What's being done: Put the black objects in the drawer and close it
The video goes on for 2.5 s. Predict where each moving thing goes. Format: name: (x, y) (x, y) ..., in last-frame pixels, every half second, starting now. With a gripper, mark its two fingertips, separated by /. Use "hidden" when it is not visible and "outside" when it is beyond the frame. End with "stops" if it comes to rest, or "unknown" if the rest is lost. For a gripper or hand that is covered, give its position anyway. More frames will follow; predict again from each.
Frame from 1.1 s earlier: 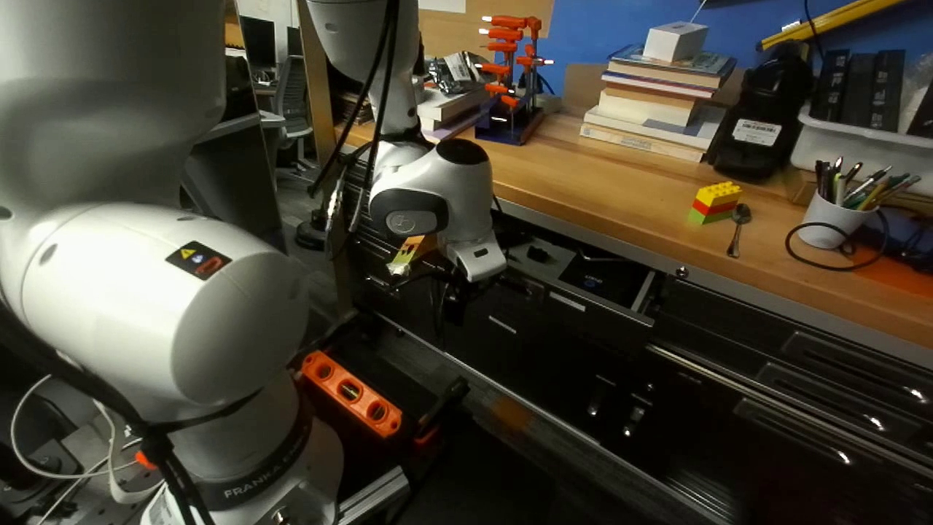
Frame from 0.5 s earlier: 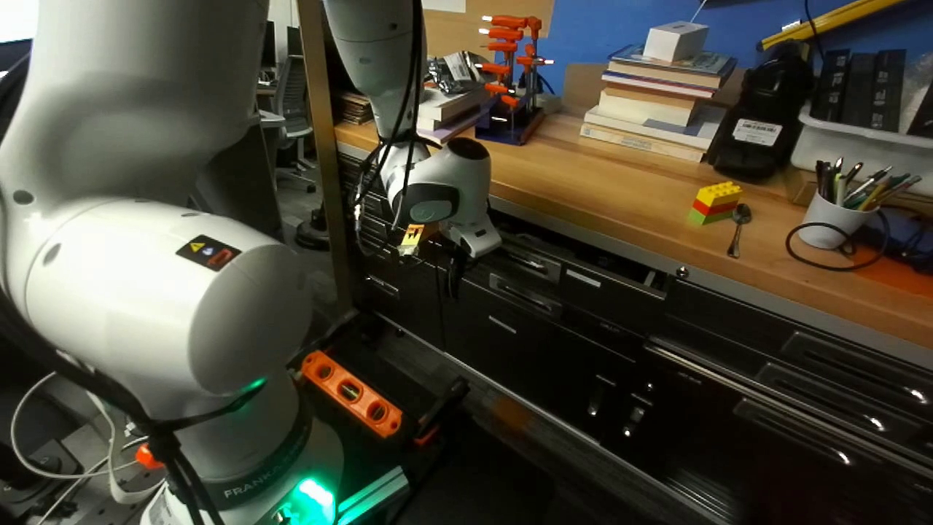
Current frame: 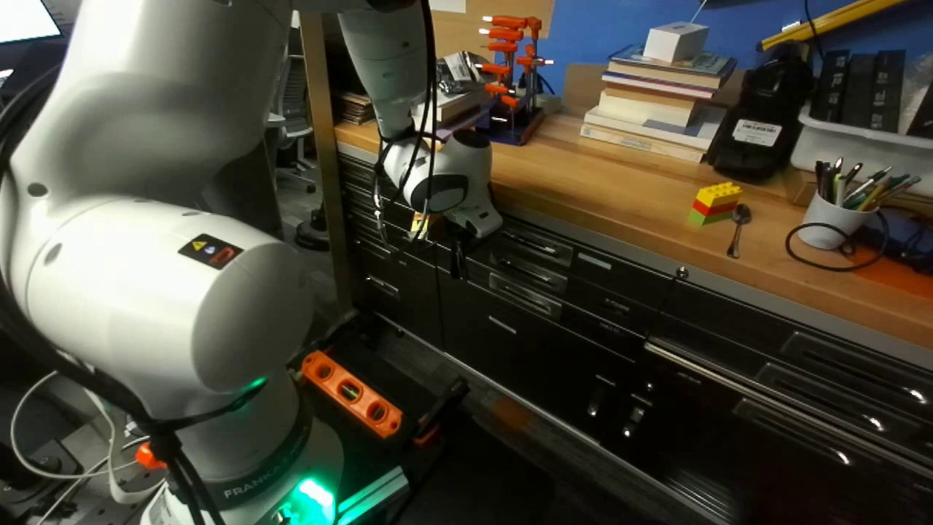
gripper: (455, 276)/(458, 249) (464, 288)/(463, 263) (472, 311)/(464, 284) (479, 297)/(457, 270) (487, 252)/(451, 223) (485, 209)/(438, 176)

